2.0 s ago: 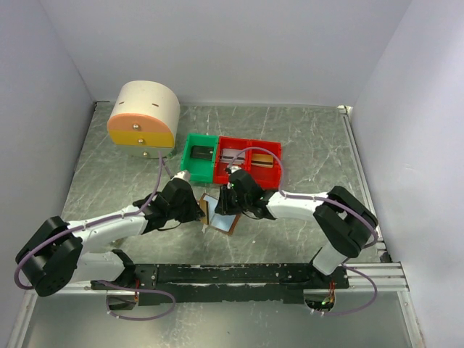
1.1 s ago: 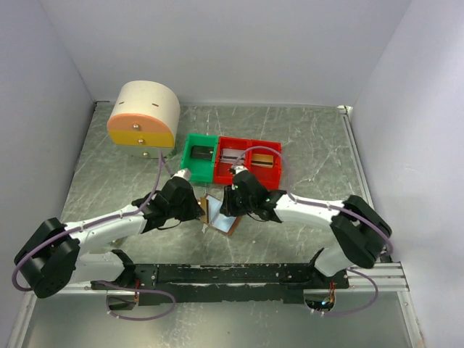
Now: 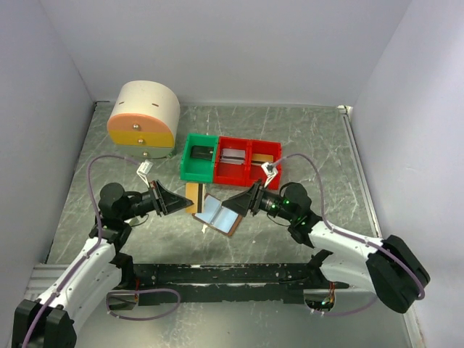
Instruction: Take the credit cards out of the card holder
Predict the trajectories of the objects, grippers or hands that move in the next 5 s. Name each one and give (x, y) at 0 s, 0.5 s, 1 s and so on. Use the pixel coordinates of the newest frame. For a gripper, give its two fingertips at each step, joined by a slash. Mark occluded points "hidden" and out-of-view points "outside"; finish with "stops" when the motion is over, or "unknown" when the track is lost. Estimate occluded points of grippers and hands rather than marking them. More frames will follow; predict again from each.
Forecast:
gold credit card with black stripe: (195, 198) (197, 198) (199, 200) (200, 202) (201, 202) (210, 197) (240, 178) (264, 161) hidden hidden hidden
robot's left gripper: (191, 202)/(191, 202) (193, 203)/(193, 203) (197, 208)/(197, 208) (197, 207)/(197, 207) (197, 207)/(197, 208) (184, 190)/(194, 194) (146, 170)/(169, 170) (130, 178)/(155, 174) stops
robot's right gripper: (223, 202)/(228, 199) (204, 205)/(207, 201) (202, 200)/(203, 198) (200, 200)/(201, 199) (201, 201)/(201, 201) (207, 198)/(208, 197) (240, 184)/(241, 184) (262, 161)/(263, 161) (260, 161)/(261, 161) (268, 163)/(268, 162) (263, 155)/(264, 155)

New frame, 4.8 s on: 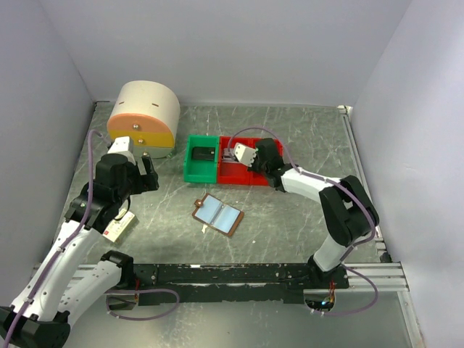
robot's left gripper: (131, 178)/(156, 175) (131, 178)/(157, 175) (129, 178)/(155, 175) (127, 177)/(153, 174) (127, 177)/(153, 173) (128, 177)/(154, 174) (128, 177)/(154, 174) (135, 178)/(160, 177) (174, 197)/(193, 195) (195, 206)/(211, 208) (199, 212)/(209, 213)
robot's right gripper: (265, 160)/(265, 160) (266, 154)/(266, 153) (263, 155)/(263, 154) (261, 158)/(263, 152) (262, 162)/(264, 155) (261, 162)/(264, 154) (257, 149)/(261, 148) (251, 168)/(259, 169) (222, 203)/(229, 204) (224, 213)/(229, 215) (225, 215)/(231, 217)

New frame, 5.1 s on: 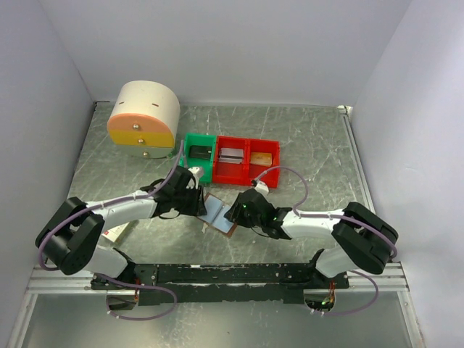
robot's left gripper: (200, 212)/(207, 213) (201, 218)/(205, 218) (202, 218)/(207, 219) (206, 219)/(208, 219) (204, 221)/(208, 221) (200, 219)/(200, 219) (198, 221)/(198, 221) (199, 219)/(199, 219) (197, 223)/(207, 224) (171, 200)/(194, 199) (133, 178)/(161, 175)
robot's right gripper: (226, 215)/(232, 217) (230, 218)/(239, 220) (231, 219)/(238, 222) (226, 220)/(230, 222) (224, 219)/(229, 222) (224, 218)/(228, 221) (218, 215)/(219, 216) (223, 213)/(224, 213) (232, 219)/(237, 219) (240, 188)/(257, 188) (269, 157)/(298, 159)

